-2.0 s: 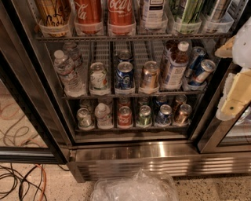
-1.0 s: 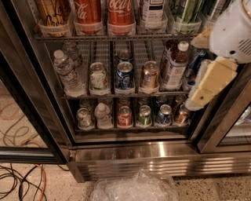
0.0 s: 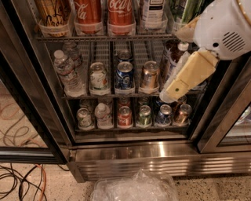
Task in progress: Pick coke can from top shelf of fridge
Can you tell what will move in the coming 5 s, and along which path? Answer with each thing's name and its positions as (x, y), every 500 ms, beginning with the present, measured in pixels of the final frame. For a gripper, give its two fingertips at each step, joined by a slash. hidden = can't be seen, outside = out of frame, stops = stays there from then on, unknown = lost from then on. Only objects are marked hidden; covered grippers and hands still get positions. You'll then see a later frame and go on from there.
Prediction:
robot gripper: (164, 99)/(175, 34) (144, 95)/(162, 33) (107, 87)/(138, 33) (87, 80)/(128, 28) (77, 77)/(120, 27) (63, 77)/(110, 28) (48, 83)/(108, 38) (50, 83)/(119, 38) (54, 71)/(127, 30) (57, 58)/(134, 21) (60, 45)/(138, 10)

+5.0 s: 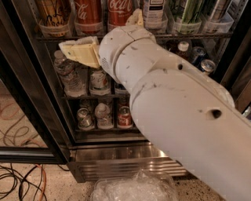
robot gripper: (60, 45)/(138, 10) (64, 42)/(143, 6) (74, 39)/(151, 4) (82, 32)/(141, 5) (88, 25)/(136, 4) (94, 17)/(135, 2) (100, 9)/(134, 0) (101, 4)/(135, 0) (101, 4)/(136, 0) (103, 7)/(136, 1) (104, 9)/(135, 2)

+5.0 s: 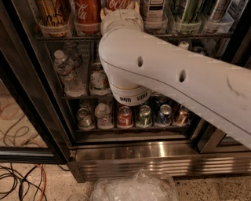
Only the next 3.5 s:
red Coca-Cola can: (120, 13) (120, 10) (120, 2) (118, 10) (116, 18) (113, 31) (108, 52) (109, 68)
robot gripper: (104, 9)/(135, 2) (103, 7)/(135, 1) (104, 0)/(137, 0) (102, 9)/(134, 6) (99, 17)/(131, 12) (97, 30)/(126, 22) (93, 53)/(120, 42) (94, 70)/(122, 58)

